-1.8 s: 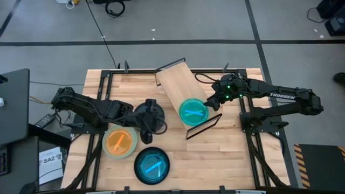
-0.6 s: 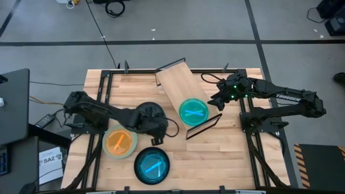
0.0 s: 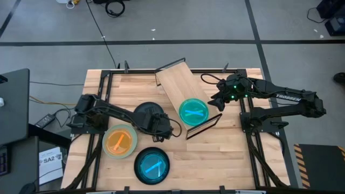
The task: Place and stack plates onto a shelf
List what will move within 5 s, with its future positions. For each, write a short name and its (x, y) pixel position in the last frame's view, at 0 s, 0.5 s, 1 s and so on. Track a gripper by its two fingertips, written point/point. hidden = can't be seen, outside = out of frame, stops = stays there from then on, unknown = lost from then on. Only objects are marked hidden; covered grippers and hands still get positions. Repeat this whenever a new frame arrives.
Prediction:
robot's left gripper: (158, 119)/(159, 124) (158, 125)/(160, 129) (160, 122)/(163, 126) (162, 120)/(165, 124) (162, 120)/(165, 124) (162, 122)/(164, 126) (161, 122)/(163, 125) (162, 123)/(162, 124) (163, 123)/(163, 123) (160, 126)/(161, 126) (157, 124)/(157, 125)

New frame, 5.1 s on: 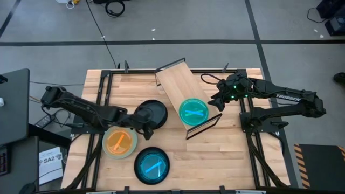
dark grey plate: (149, 113) (150, 112) (153, 109) (158, 96) (168, 83) (177, 77) stops
robot's left gripper: (156, 124)/(157, 124) (154, 123)/(154, 124) (153, 119)/(153, 120) (155, 109)/(155, 110) (167, 97)/(167, 98) (177, 91)/(177, 91) (178, 92)/(178, 93) (179, 92)/(179, 92) (179, 91)/(179, 93) (179, 90)/(179, 94) (179, 89)/(179, 96)

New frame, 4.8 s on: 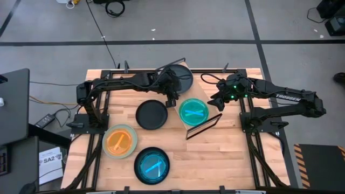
robot's left gripper: (179, 89)/(179, 96) (179, 89)/(179, 96) (175, 91)/(176, 99) (151, 111)/(151, 119) (135, 123)/(134, 130) (127, 125)/(125, 131) (127, 129)/(125, 134) (127, 129)/(125, 135) (127, 129)/(125, 135) stops

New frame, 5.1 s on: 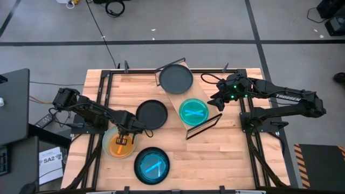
translucent orange plate: (121, 144) (122, 143) (123, 141) (127, 141) (141, 130) (153, 111) (158, 104) (162, 97) (165, 93) stops
robot's left gripper: (126, 132)/(126, 132) (125, 130)/(125, 130) (124, 127)/(124, 127) (129, 127)/(129, 127) (138, 116)/(138, 116) (146, 98)/(146, 99) (152, 88)/(152, 88) (153, 86)/(153, 86) stops
robot's right gripper: (207, 103)/(210, 98) (207, 103)/(210, 98) (207, 103)/(210, 98) (207, 103)/(210, 98) (202, 97)/(205, 94) (190, 96)/(192, 92) (181, 98)/(183, 94) (178, 96)/(180, 93) stops

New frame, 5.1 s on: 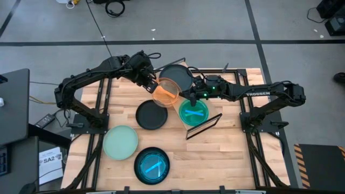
translucent orange plate: (166, 92) (166, 93) (167, 94) (167, 93) (169, 92) (177, 95) (184, 100) (190, 105) (192, 107) stops
robot's left gripper: (154, 85)/(154, 85) (153, 84)/(155, 86) (154, 86)/(157, 87) (152, 84)/(154, 86) (147, 89)/(148, 91) (142, 100)/(143, 103) (148, 113)/(149, 117) (151, 121)/(151, 125) stops
robot's right gripper: (179, 94)/(179, 94) (179, 94)/(179, 94) (179, 94)/(179, 94) (179, 93)/(179, 93) (180, 90)/(180, 89) (188, 92)/(188, 92) (203, 99)/(203, 99) (205, 103)/(205, 103) stops

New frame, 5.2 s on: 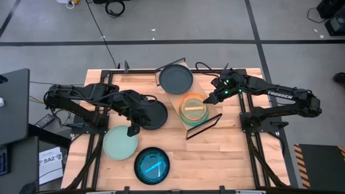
robot's left gripper: (151, 121)/(151, 125) (151, 121)/(151, 125) (151, 121)/(151, 125) (151, 121)/(151, 125) (151, 121)/(151, 125) (151, 121)/(151, 125) (150, 121)/(150, 125) (151, 125)/(151, 129) (152, 128)/(152, 132) (154, 126)/(154, 130) (146, 126)/(146, 129)
robot's right gripper: (203, 103)/(204, 102) (203, 103)/(205, 102) (204, 102)/(208, 99) (203, 101)/(207, 98) (203, 108)/(206, 105) (202, 104)/(204, 100) (203, 100)/(206, 97) (208, 100)/(211, 96) (211, 101)/(213, 97) (213, 101)/(215, 97) (215, 101)/(216, 96)

